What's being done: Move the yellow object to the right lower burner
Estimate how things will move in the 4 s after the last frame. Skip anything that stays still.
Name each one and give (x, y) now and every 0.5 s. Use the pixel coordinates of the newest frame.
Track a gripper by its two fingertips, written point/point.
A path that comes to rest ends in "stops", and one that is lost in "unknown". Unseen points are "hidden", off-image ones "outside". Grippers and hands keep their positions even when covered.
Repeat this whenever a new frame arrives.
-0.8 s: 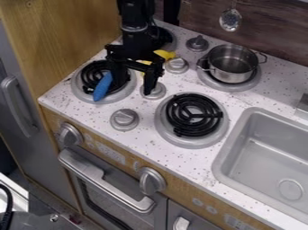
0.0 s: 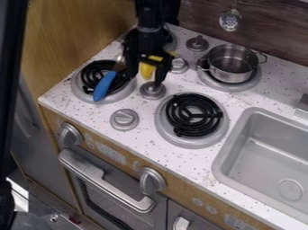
yellow toy banana: (156, 61) (156, 61) (152, 59) (155, 60) (158, 60) (159, 56) (170, 88) (175, 93) (180, 99)
black robot gripper: (132, 79)/(157, 86) (143, 63)/(167, 71) (139, 61)/(163, 70) (139, 67)/(158, 74) (139, 73)/(154, 77) (137, 72)/(153, 76) (146, 102)/(164, 109) (150, 103)/(173, 112) (154, 104)/(183, 115)

